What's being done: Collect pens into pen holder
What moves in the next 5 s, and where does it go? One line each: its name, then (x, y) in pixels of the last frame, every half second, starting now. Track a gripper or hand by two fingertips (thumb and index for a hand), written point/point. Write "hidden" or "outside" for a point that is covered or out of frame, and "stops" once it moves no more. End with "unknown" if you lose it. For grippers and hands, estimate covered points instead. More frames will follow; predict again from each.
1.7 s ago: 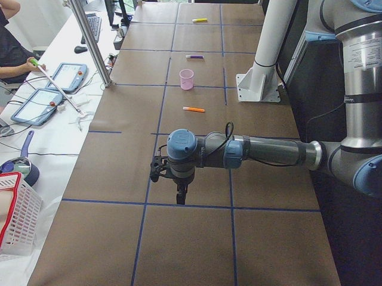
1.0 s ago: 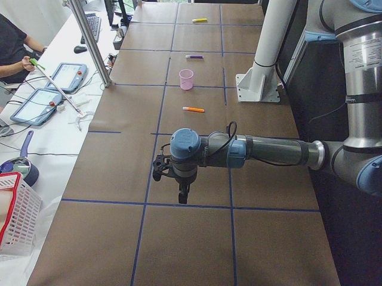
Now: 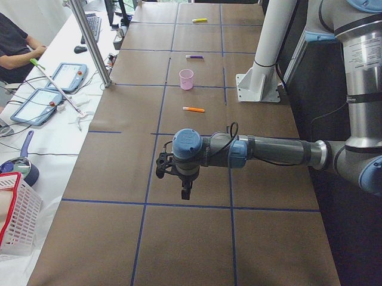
green pen: hidden hidden (184, 155) (184, 155) (184, 155) (184, 157) (183, 152) (180, 139) (172, 104) (172, 84) (177, 71)
hand on the left: (43, 48)/(47, 50) (40, 53)/(43, 55) (37, 57)/(39, 60) (35, 60)/(38, 63) stops
hand on the right: (44, 46)/(47, 49) (43, 48)/(45, 51) (43, 50)/(44, 54) (42, 51)/(43, 55) (41, 51)/(42, 56) stops
robot's left gripper: (187, 194)/(190, 173) (180, 171)/(186, 154) (169, 162)/(176, 148) (175, 160)/(181, 147) (178, 160)/(182, 151) (179, 160)/(182, 152) (180, 157)/(181, 155) (175, 139)/(176, 137) (166, 103)/(167, 101) (167, 71)/(168, 70) (176, 64)/(176, 63)

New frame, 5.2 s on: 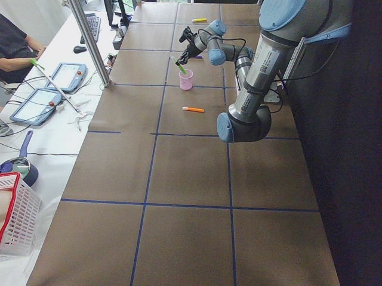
green pen: (179, 66) (182, 71) (184, 77) stops
hand on the left: (33, 60)/(36, 63) (30, 66)/(30, 70) (26, 72)/(25, 77) stops
robot's left gripper: (177, 65)/(178, 63) (178, 64)/(179, 62) (181, 66)/(181, 64) (181, 66)/(183, 57) (177, 59)/(180, 50) (171, 68)/(175, 60) (170, 73)/(174, 64) stops
robot's right gripper: outside outside outside outside (199, 2)/outside (198, 8)/(197, 4) (191, 14)/(191, 10) (191, 19)/(191, 15) (194, 21)/(194, 17) (197, 22)/(196, 18) (198, 22)/(197, 19)

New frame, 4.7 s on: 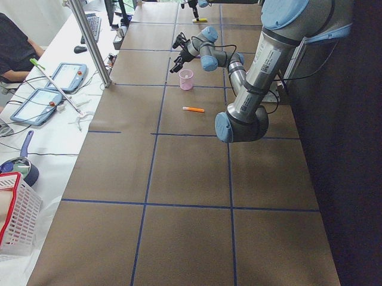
yellow pen: (200, 20) (200, 20) (199, 20) (193, 19) (185, 22) (178, 27) (178, 37) (185, 45) (186, 49) (185, 53) (184, 56)
robot's left gripper: (171, 72)/(175, 64) (171, 72)/(175, 64) (171, 72)/(175, 64) (171, 72)/(175, 63) (171, 73)/(175, 64) (171, 73)/(175, 65) (169, 81)/(173, 72) (168, 90)/(173, 81) (174, 93)/(179, 84) (183, 99)/(187, 90) (185, 103)/(190, 94)
robot's right gripper: (197, 22)/(197, 18) (198, 22)/(198, 20) (198, 22)/(198, 21) (193, 19)/(193, 18) (184, 17)/(184, 16) (176, 29)/(176, 28) (177, 40)/(176, 39) (184, 49)/(183, 48) (187, 55)/(186, 54) (185, 57)/(185, 56) (184, 59)/(183, 58)

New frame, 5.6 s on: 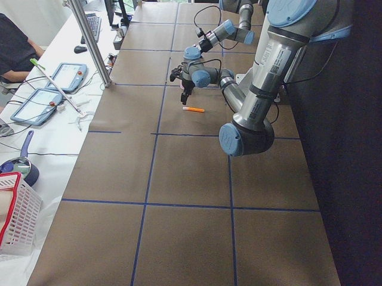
orange pen: (193, 110) (193, 110) (193, 110) (193, 110) (193, 109) (193, 109) (192, 108) (189, 100) (183, 85) (180, 70) (179, 60)
robot's left gripper: (184, 105)/(189, 96) (185, 107)/(190, 98) (189, 110)/(193, 101) (189, 111)/(192, 103) (188, 111)/(191, 105) (189, 112)/(191, 107) (189, 111)/(190, 109) (185, 103)/(185, 101) (177, 83)/(178, 81) (171, 65)/(172, 62) (175, 60)/(176, 57)
robot's right gripper: (184, 62)/(183, 59) (187, 60)/(184, 54) (180, 48)/(179, 43) (181, 39)/(181, 35) (186, 39)/(187, 33) (189, 39)/(189, 32) (190, 40)/(190, 34) (192, 41)/(192, 35) (194, 45)/(193, 38) (193, 47)/(192, 40) (191, 50)/(191, 43)

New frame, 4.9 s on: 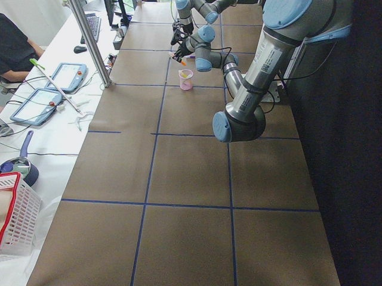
orange pen: (178, 59) (181, 64) (184, 69) (185, 74) (186, 79) stops
robot's left gripper: (174, 59)/(175, 57) (178, 64)/(179, 62) (181, 67)/(182, 65) (181, 69)/(183, 62) (174, 64)/(179, 54) (167, 71)/(172, 63) (166, 74)/(171, 66) (166, 74)/(171, 66) (167, 73)/(171, 64) stops
robot's right gripper: (192, 49)/(192, 42) (191, 51)/(190, 44) (191, 51)/(190, 44) (191, 51)/(190, 44) (191, 53)/(191, 46) (190, 57)/(190, 50) (191, 58)/(190, 52) (191, 58)/(191, 52) (191, 59)/(192, 53) (193, 60)/(193, 54) (193, 58)/(193, 57)

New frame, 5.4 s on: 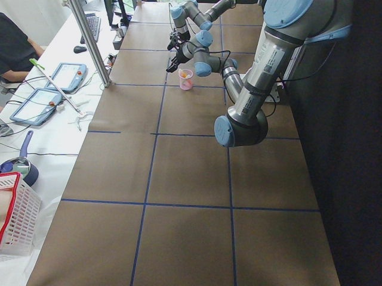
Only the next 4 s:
purple pen: hidden hidden (183, 41) (184, 52) (184, 64) (185, 70) (185, 76) stops
robot's left gripper: (168, 72)/(172, 63) (167, 75)/(172, 67) (161, 88)/(167, 80) (157, 109)/(161, 99) (154, 121)/(159, 110) (154, 124)/(159, 114) (156, 134)/(162, 123) (154, 145)/(161, 135) (153, 161)/(160, 147)
robot's right gripper: (190, 55)/(191, 54) (184, 45)/(185, 44) (182, 45)/(182, 44) (184, 55)/(184, 54) (182, 63)/(182, 62) (183, 64)/(183, 63) (188, 60)/(189, 55) (182, 43)/(184, 37) (176, 21)/(176, 15)

